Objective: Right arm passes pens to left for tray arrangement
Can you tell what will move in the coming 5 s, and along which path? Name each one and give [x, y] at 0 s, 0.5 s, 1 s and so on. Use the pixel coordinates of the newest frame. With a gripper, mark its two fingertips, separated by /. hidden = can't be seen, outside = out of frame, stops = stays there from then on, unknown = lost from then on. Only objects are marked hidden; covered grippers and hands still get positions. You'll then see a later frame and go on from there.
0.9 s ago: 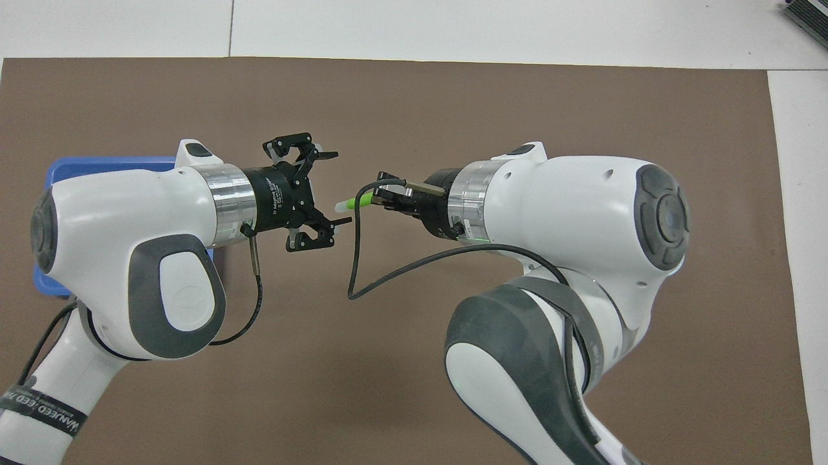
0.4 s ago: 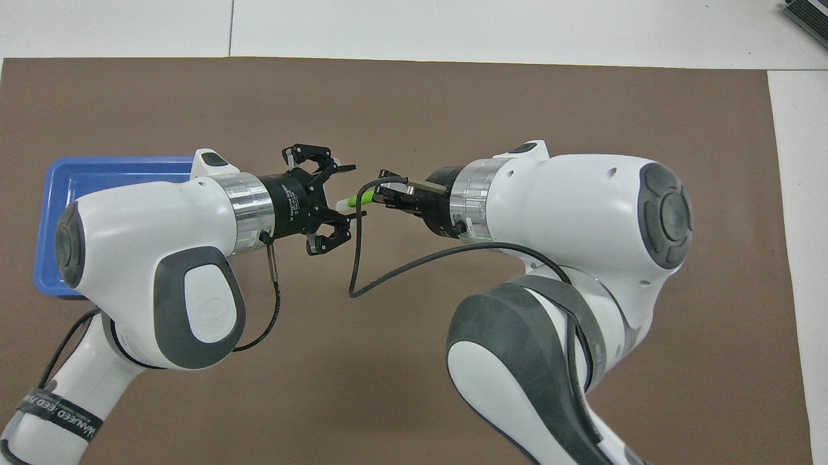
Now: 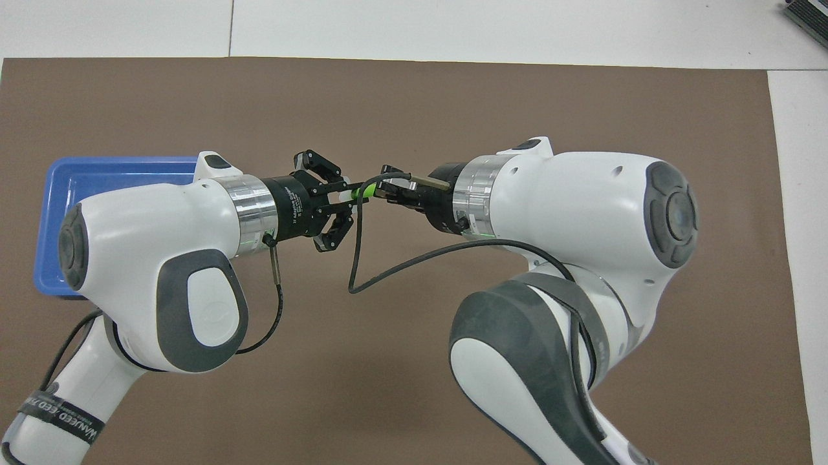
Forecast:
green pen: [371, 191] [371, 191] [369, 192] [326, 207] [263, 249] [162, 270] [86, 264] [78, 256] [94, 247] [105, 246] [111, 247]
robot's left gripper: [359, 184]/[362, 196] [360, 185]/[363, 196] [358, 184]/[361, 195] [327, 197]/[326, 208] [268, 230]/[261, 238] [174, 251]/[163, 253] [96, 249]/[84, 248] [89, 239]/[78, 239] [103, 233]/[94, 233] [112, 232]/[103, 232] [124, 233]/[85, 235]
robot's right gripper: [389, 196]/[378, 191] [391, 195]/[380, 190] [418, 197]/[373, 178] [549, 189]/[492, 188] [687, 227]/[624, 238] [725, 235]/[656, 247] [723, 221]/[656, 233] [726, 215]/[660, 224] [740, 212]/[674, 220] [741, 217]/[674, 226] [760, 217]/[690, 225]

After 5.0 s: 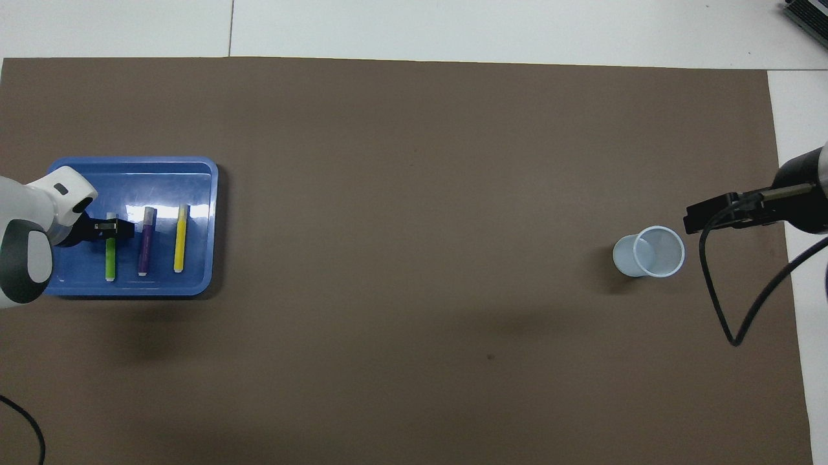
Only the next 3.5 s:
robot's left gripper: [124, 233]/[85, 235] [114, 225]/[64, 227] [86, 209]/[29, 210] [63, 198]/outside [64, 199]/outside [68, 210]/outside [93, 211]/[18, 219] [91, 208]/[16, 212]
robot's right gripper: [760, 217]/[690, 225] [756, 217]/[687, 224] [802, 213]/[732, 214] [788, 213]/[718, 215] [801, 214]/[729, 215] stops

